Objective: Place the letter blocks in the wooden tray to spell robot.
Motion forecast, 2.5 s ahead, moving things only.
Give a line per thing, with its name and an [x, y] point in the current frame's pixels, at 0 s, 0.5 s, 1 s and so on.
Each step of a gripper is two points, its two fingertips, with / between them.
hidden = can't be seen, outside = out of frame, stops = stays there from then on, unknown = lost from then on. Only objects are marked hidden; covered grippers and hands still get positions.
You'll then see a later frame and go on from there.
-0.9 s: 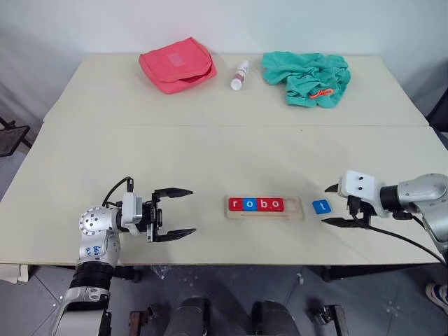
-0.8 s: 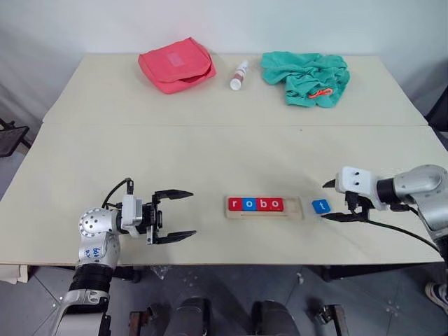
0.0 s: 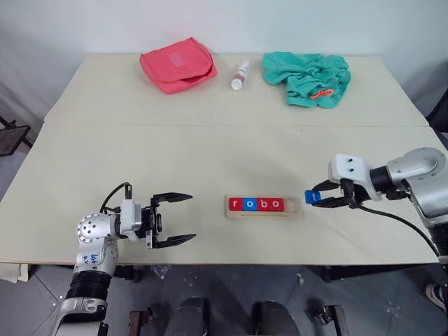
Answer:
blue letter t block: [313, 197] [294, 204] stops
left gripper: [193, 197]/[196, 234] [194, 193]/[197, 231] [193, 192]/[197, 230] [193, 190]/[198, 228] [180, 180]/[189, 214] [163, 171]/[176, 203]
right gripper: [311, 190]/[312, 205] [293, 197]/[294, 211] [290, 195]/[292, 211] [293, 184]/[292, 213] [327, 185]/[322, 214] [354, 186]/[349, 218]

